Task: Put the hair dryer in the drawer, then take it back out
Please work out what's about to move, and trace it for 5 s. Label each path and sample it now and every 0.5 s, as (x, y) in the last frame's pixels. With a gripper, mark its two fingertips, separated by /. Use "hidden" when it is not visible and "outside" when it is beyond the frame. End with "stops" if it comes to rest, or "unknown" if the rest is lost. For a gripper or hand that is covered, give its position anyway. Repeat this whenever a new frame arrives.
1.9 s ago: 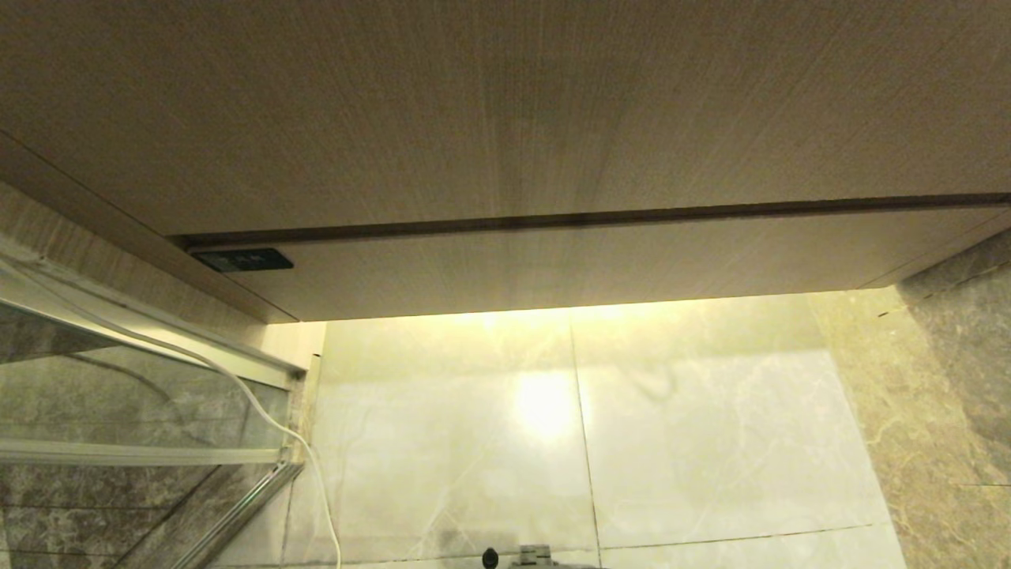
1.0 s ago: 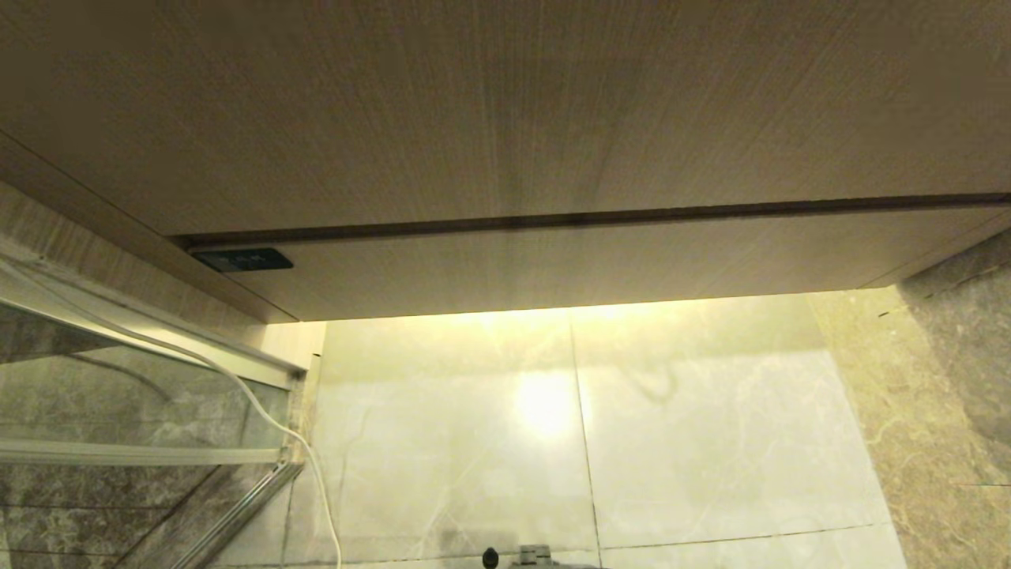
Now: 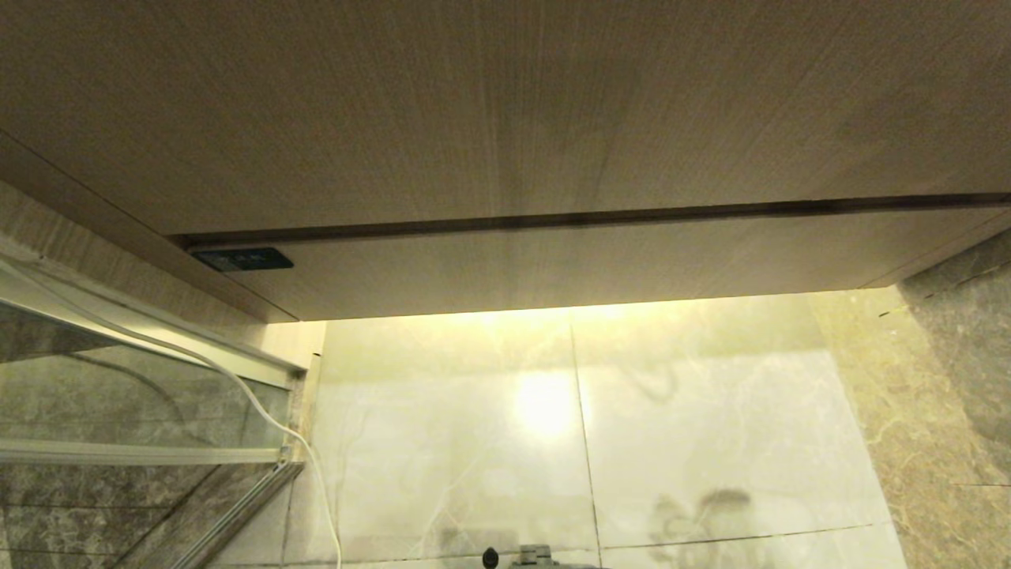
wooden drawer: (588, 259) (588, 259) (588, 259) (588, 259) (588, 259) (588, 261) (588, 286) (588, 315) (588, 310) (588, 312) (590, 320)
robot's right gripper: outside (891, 421)/(891, 324) (734, 330)/(749, 236) (697, 292)/(718, 204) (678, 286)/(698, 205) (673, 299)/(687, 222) (732, 361)/(734, 282) (772, 402)/(771, 317) (858, 445)/(853, 346) (926, 494)/(923, 377) (918, 467)/(941, 386)

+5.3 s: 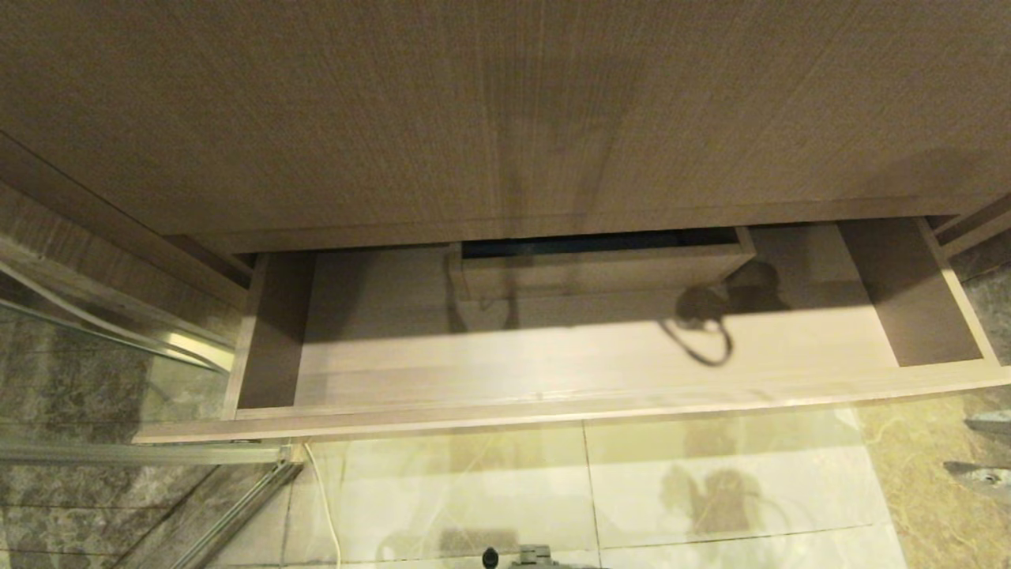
wooden drawer: (591, 326) (592, 345) (594, 359) (593, 372) (591, 384) (588, 393) (586, 402) (587, 421) (587, 439) (588, 455) (589, 462)
white hair dryer: hidden hidden hidden hidden hidden (751, 66) (715, 133) (718, 182) (721, 231) (725, 268) (729, 280)
robot's right gripper: (949, 457)/(967, 418) outside outside outside outside outside outside outside outside outside outside

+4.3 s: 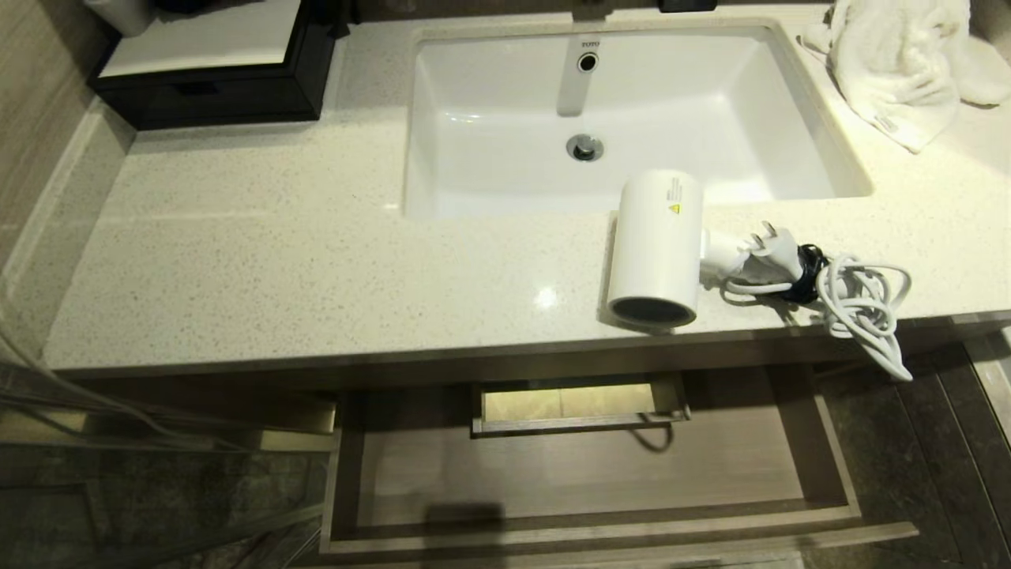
white hair dryer: (723, 264) (728, 276) (731, 286) (732, 286) (733, 286) (729, 282) (720, 273) (712, 264) stops
robot's right gripper: outside outside outside outside (997, 439)/(943, 283) (915, 436)/(855, 296) (847, 359)/(816, 238) (868, 357)/(837, 231) (846, 291)/(835, 168) (824, 287)/(810, 171) (811, 298)/(794, 187)

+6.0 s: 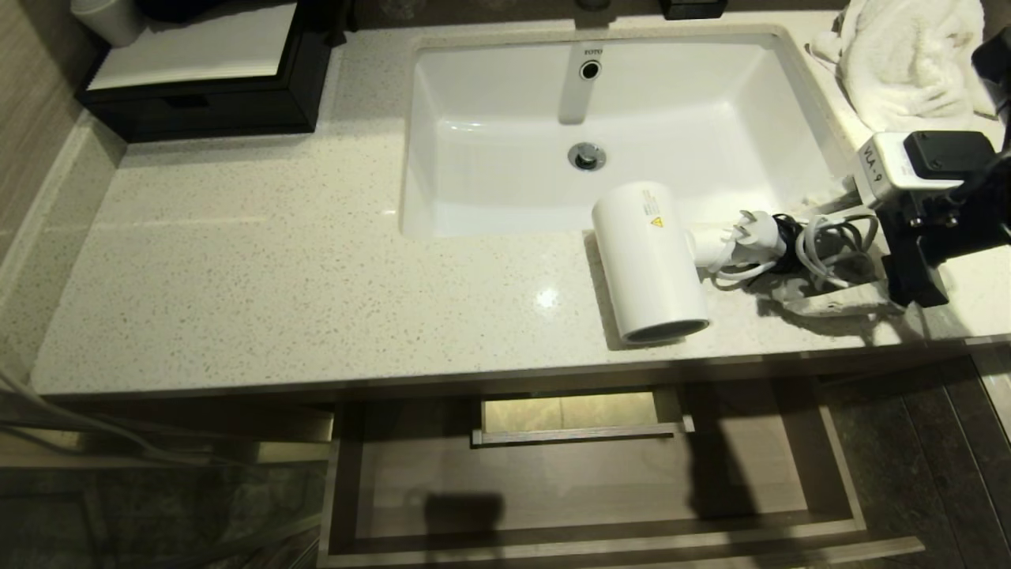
white hair dryer: (709, 258) (718, 273) (738, 285) (766, 290) (792, 309) (819, 339) (838, 361) (853, 372) (872, 389) (890, 406) (902, 411)
robot's right gripper: (786, 303)/(770, 223) (790, 298)/(779, 251) (820, 309)/(810, 261) (855, 316)/(849, 266) (905, 342)/(900, 286) (956, 373)/(953, 312) (995, 395)/(993, 331) outside outside outside outside

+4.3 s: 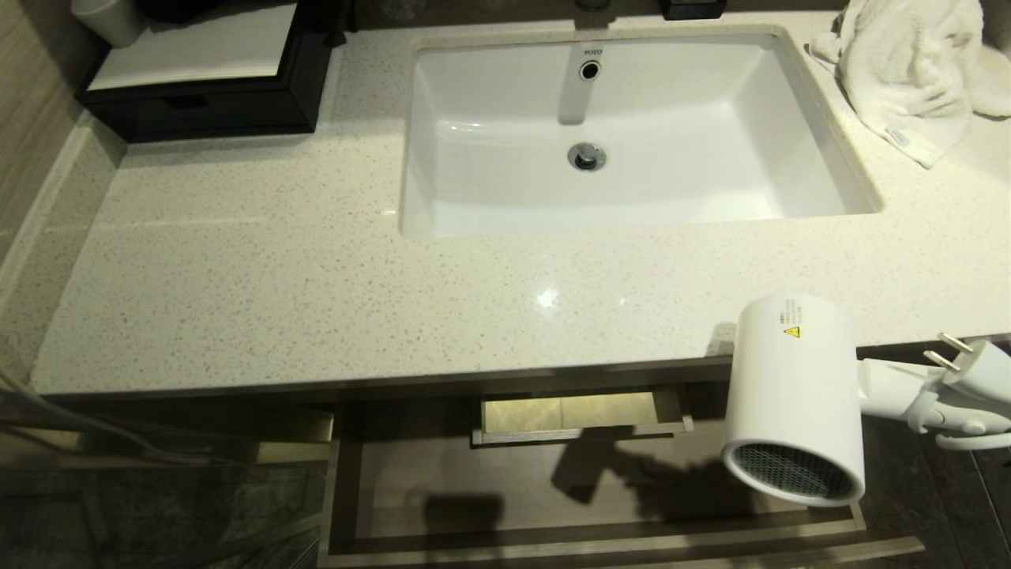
wooden drawer: (589, 466) (589, 466) (589, 462) (586, 434) (581, 399) (576, 357) (576, 337) (578, 328) (584, 320) (588, 316) (592, 324)
white hair dryer: (885, 400) (901, 415) (906, 405) (910, 412) (908, 405) (902, 401) (920, 439) (921, 476) (902, 476) (898, 472) (889, 460)

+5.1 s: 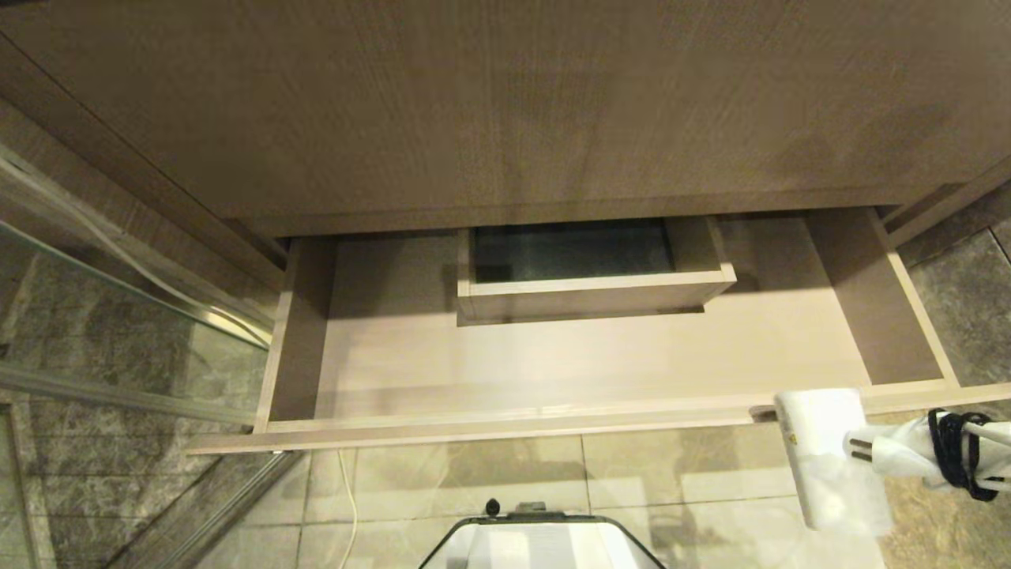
white hair dryer: (886, 455) (881, 343) (869, 302) (848, 288) (821, 313) (816, 317) stops
robot's right gripper: outside outside (972, 228)/(979, 220) (935, 216)/(941, 209) (894, 236)/(900, 230) (865, 259)/(870, 254) (844, 256)/(849, 251) (855, 278)/(859, 274) (857, 286)/(873, 271) (849, 300)/(881, 270) (857, 293)/(897, 256)

